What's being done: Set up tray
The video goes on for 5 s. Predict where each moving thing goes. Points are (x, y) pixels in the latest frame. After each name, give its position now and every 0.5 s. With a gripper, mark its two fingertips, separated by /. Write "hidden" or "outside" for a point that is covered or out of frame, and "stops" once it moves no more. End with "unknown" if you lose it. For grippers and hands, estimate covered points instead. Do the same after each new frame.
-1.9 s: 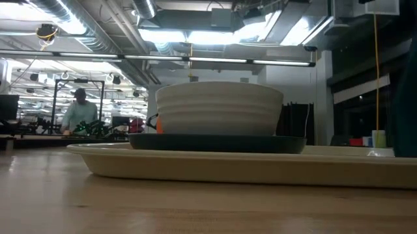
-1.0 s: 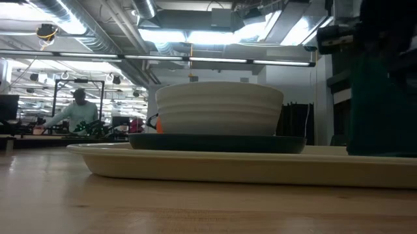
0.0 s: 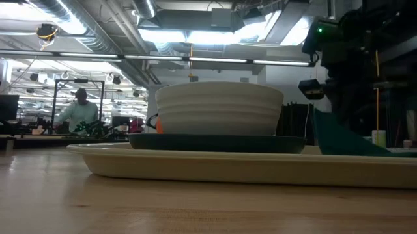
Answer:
dark green cloth napkin: (352, 140) (351, 143) (351, 144) (352, 146) (352, 146) (352, 147) (355, 149) stops
robot's right gripper: (337, 127)/(337, 127) (336, 132)/(336, 132) (336, 132)/(335, 132) (338, 138)/(337, 138) (341, 139)/(336, 139) (340, 139)/(331, 139) (325, 128)/(313, 126) outside (262, 8)/(266, 16) (243, 105)/(249, 106) (243, 127)/(254, 128)

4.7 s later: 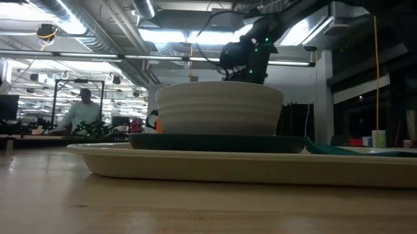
red-handled utensil: hidden hidden hidden hidden hidden hidden hidden (253, 55) (315, 30) (358, 37) (372, 91)
robot's right gripper: (241, 121)/(248, 123) (243, 126)/(253, 128) (240, 140)/(250, 139) (243, 154)/(250, 151) (246, 153)/(247, 153) (246, 151)/(247, 151) (235, 114)/(235, 114) (254, 56)/(255, 56) (321, 26)/(322, 27) (363, 42)/(366, 42) (392, 111)/(395, 111)

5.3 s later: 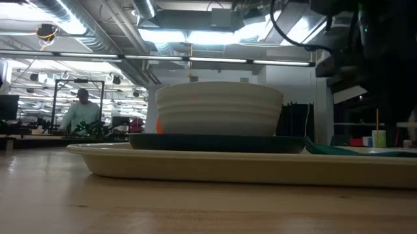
red-handled utensil: (381, 124) (384, 140) (387, 150) hidden hidden hidden hidden hidden hidden hidden hidden
robot's right gripper: (397, 130)/(401, 130) (403, 149)/(407, 149) (412, 161)/(416, 161) (404, 165)/outside (395, 142)/(415, 141) (262, 71)/(272, 76) (207, 85)/(213, 91) (205, 120)/(213, 124) (208, 123)/(216, 126) (206, 124)/(226, 131) (213, 134)/(230, 138)

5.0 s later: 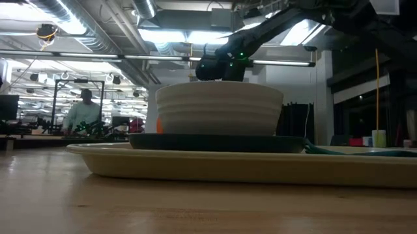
robot's right gripper: (213, 134)/(230, 138) (208, 148)/(225, 152) (212, 149)/(225, 152) (216, 150)/(217, 150) (220, 148)/(220, 148) (225, 135)/(225, 135) (219, 134)/(230, 135) (216, 142)/(232, 144) (220, 143)/(233, 145) (222, 143)/(230, 144) (215, 109)/(222, 111)

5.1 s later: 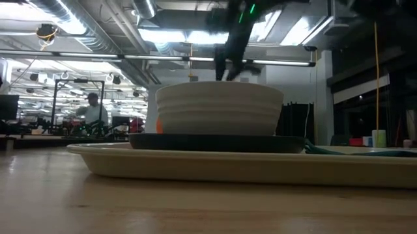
robot's left gripper: outside outside (220, 78)/(223, 75) (220, 122)/(228, 118) (221, 136)/(229, 133) (226, 140)/(234, 138) (233, 128)/(240, 124) (212, 32)/(216, 30) outside outside outside
robot's right gripper: (218, 88)/(223, 90) outside outside outside (277, 7)/(279, 7) (278, 7)/(279, 8) (281, 5)/(282, 7) (282, 68)/(284, 69) (229, 56)/(233, 60) (247, 65)/(251, 67) (243, 99)/(250, 107)

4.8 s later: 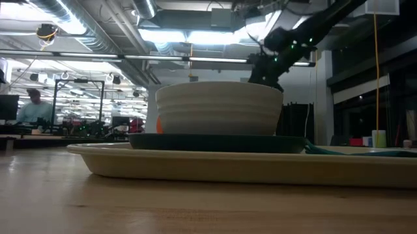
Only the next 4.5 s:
robot's right gripper: (245, 88)/(249, 93) (242, 120)/(248, 127) (238, 136)/(242, 140) (236, 138)/(238, 140) (237, 139)/(238, 139) (238, 139)/(238, 139) (237, 138)/(239, 140) (236, 145)/(238, 147) (249, 124)/(249, 124) (284, 70)/(284, 70)

